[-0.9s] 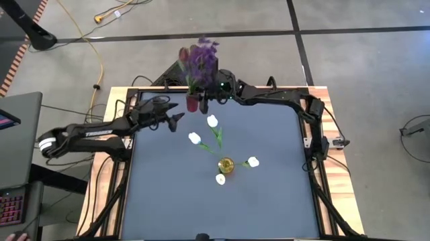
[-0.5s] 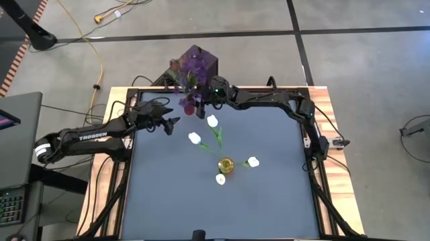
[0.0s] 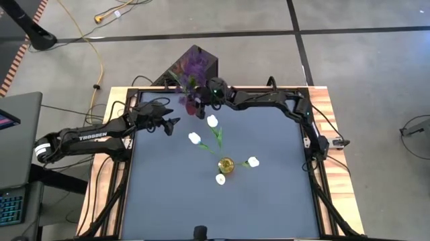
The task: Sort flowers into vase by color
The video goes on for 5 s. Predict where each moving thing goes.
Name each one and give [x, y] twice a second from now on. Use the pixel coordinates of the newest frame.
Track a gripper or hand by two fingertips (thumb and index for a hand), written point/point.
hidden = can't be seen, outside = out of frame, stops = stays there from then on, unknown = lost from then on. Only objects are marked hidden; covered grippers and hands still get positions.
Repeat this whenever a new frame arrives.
hand on the right: outside outside outside [213, 240]/[214, 236] [216, 240]/[217, 234] [224, 240]/[226, 230] outside outside outside outside outside
robot's left gripper: [173, 111]/[180, 118] [174, 111]/[180, 118] [174, 111]/[180, 119] [174, 111]/[180, 119] [174, 111]/[180, 119] [174, 111]/[180, 119] [175, 113]/[181, 121] [173, 121]/[176, 129] [174, 130]/[174, 137] [166, 135]/[166, 135] [167, 137]/[167, 137]
robot's right gripper: [186, 102]/[188, 96] [190, 104]/[192, 99] [188, 107]/[191, 100] [192, 108]/[195, 100] [192, 108]/[195, 99] [200, 106]/[203, 94] [221, 106]/[225, 95] [242, 115]/[244, 110] [252, 134]/[252, 133] [263, 137]/[263, 137] [263, 134]/[263, 134]

